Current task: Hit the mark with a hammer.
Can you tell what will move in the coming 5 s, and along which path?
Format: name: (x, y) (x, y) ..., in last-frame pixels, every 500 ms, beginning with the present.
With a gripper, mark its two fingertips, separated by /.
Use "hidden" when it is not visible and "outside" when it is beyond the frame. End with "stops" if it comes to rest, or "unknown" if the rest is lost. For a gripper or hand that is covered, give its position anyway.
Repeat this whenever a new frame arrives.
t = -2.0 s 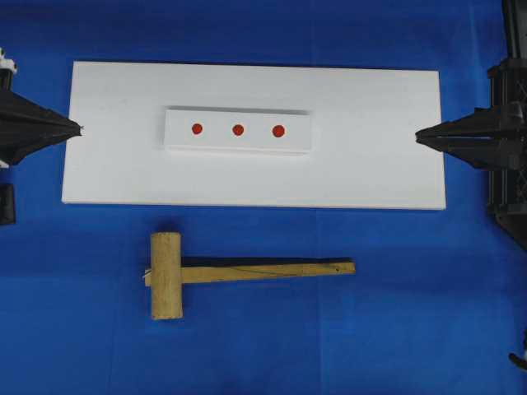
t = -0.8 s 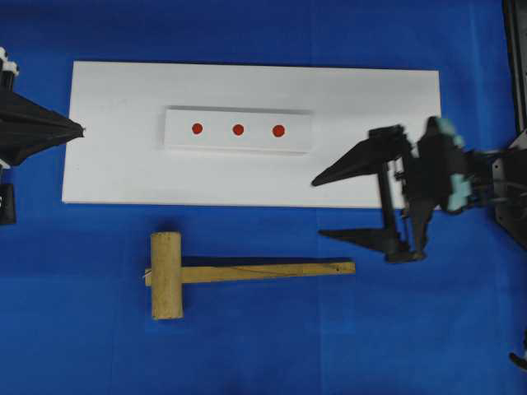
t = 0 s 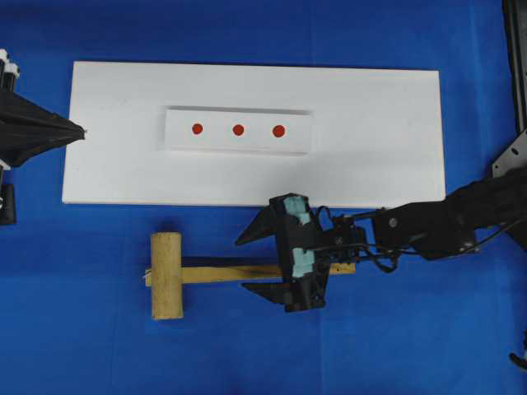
wooden mallet: (249, 274) (249, 274) (250, 268) (258, 259) (262, 205) (265, 150) (262, 133) (262, 126) stops
robot's left gripper: (80, 127)/(80, 131) (80, 127)/(80, 132) (80, 128)/(80, 132) (81, 128)/(81, 133) (81, 129)/(81, 133) (82, 129)/(81, 134) (81, 129)/(81, 133) (81, 129)/(81, 134) (82, 116)/(79, 142) (94, 93)/(85, 159) (141, 86)/(141, 144)
robot's right gripper: (243, 294)/(241, 239) (234, 296)/(234, 251) (233, 278)/(232, 270) (244, 275)/(244, 265) (262, 260)/(261, 250) (252, 154)/(252, 144) (247, 138)/(247, 128) (242, 126)/(241, 117) (240, 123)/(239, 114) stops

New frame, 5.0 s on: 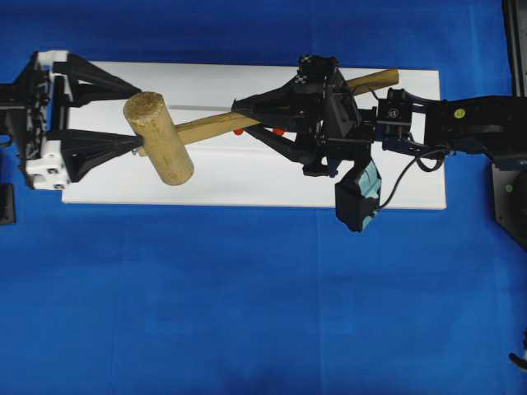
wooden mallet: (261, 123) (262, 123) (263, 124) (260, 127) (257, 131) (257, 135) (259, 137) (263, 136) (268, 135) (301, 130) (315, 121)
robot's left gripper: (141, 86)/(140, 144) (188, 89)/(192, 142) (196, 106)/(199, 132) (195, 107)/(198, 134) (194, 110)/(196, 143) (195, 118)/(196, 151) (196, 119)/(196, 153) (197, 119)/(196, 154) (195, 101)/(195, 168) (151, 97)/(151, 165) (113, 96)/(112, 166)
robot's right gripper: (240, 122)/(239, 113) (241, 123)/(240, 114) (243, 124)/(241, 115) (250, 137)/(244, 109) (265, 171)/(259, 103) (263, 167)/(263, 99) (249, 169)/(252, 111) (250, 140)/(250, 136) (251, 138)/(252, 133) (301, 135)/(302, 130) (311, 129)/(312, 125)

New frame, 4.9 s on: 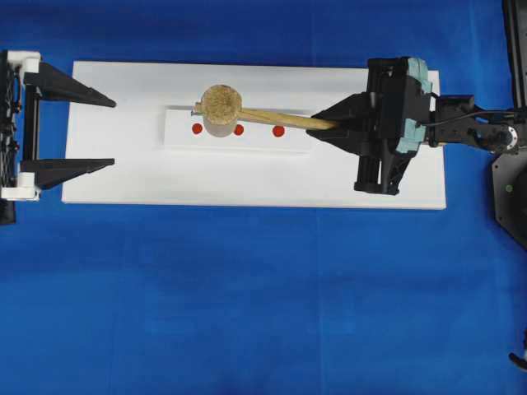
wooden mallet: (319, 123) (294, 114) (284, 114) (279, 133) (314, 117) (331, 114) (327, 127) (347, 115) (358, 128) (359, 137) (347, 140)
robot's right gripper: (312, 131)/(312, 126) (285, 121)/(287, 117) (276, 122)/(277, 118) (275, 141)/(276, 138) (312, 119)/(314, 115) (323, 123)/(324, 118) (315, 140)/(316, 136) (347, 123)/(348, 119) (358, 128)/(360, 124) (358, 141)/(359, 138) (366, 134)/(367, 130)

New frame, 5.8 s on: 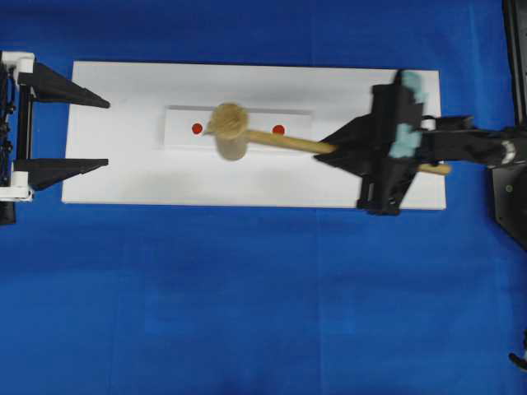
wooden mallet: (328, 145) (275, 155) (266, 157) (266, 157) (266, 156) (266, 156) (264, 158) (262, 160) (261, 162) stops
robot's left gripper: (109, 98)/(108, 166) (109, 98)/(108, 166) (121, 102)/(120, 168) (171, 101)/(173, 167) (189, 114)/(191, 163) (188, 122)/(190, 156) (188, 122)/(190, 156) (187, 121)/(189, 153) (181, 131)/(188, 140) (177, 137)/(186, 143) (177, 138)/(186, 144)
robot's right gripper: (319, 155)/(320, 151) (261, 166)/(262, 162) (257, 166)/(258, 162) (257, 166)/(258, 161) (257, 166)/(258, 162) (258, 166)/(259, 162) (257, 176)/(260, 156) (261, 192)/(271, 133) (263, 193)/(268, 129) (254, 191)/(258, 129) (248, 164)/(249, 153)

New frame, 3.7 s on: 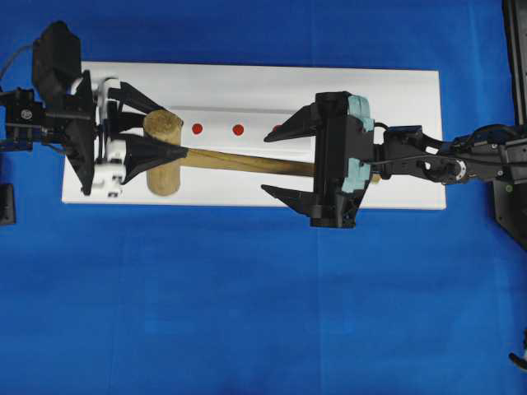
wooden mallet: (262, 161) (260, 162) (259, 162) (258, 163) (258, 162) (287, 156) (314, 158) (321, 162) (308, 240) (279, 275) (265, 280)
robot's left gripper: (185, 123)/(189, 149) (178, 136)/(187, 142) (177, 137)/(187, 143) (178, 137)/(187, 145) (177, 134)/(190, 146) (163, 127)/(173, 144) (126, 111)/(129, 155) (122, 102)/(122, 160) (116, 96)/(118, 154) (110, 93)/(112, 151) (110, 94)/(112, 152)
robot's right gripper: (262, 195)/(270, 133) (262, 191)/(267, 127) (249, 190)/(252, 131) (248, 164)/(249, 155) (248, 164)/(249, 155) (275, 162)/(276, 153) (308, 164)/(309, 155) (309, 167)/(310, 158) (299, 242)/(300, 233) (277, 282)/(278, 273) (249, 282)/(251, 274)

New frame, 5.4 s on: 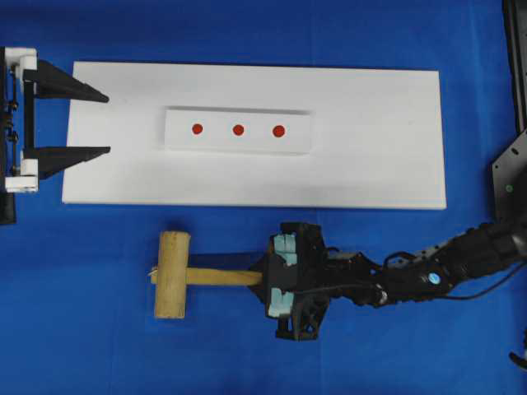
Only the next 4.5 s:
robot's left gripper: (109, 95)/(111, 153) (109, 95)/(111, 153) (109, 95)/(111, 153) (108, 95)/(110, 153) (104, 94)/(106, 153) (86, 96)/(87, 154) (66, 100)/(68, 158) stops
robot's right gripper: (248, 283)/(249, 275) (256, 279)/(257, 271) (255, 294)/(262, 253) (271, 284)/(274, 230) (377, 209)/(381, 151) (424, 173)/(432, 120) (430, 171)/(438, 125) stops

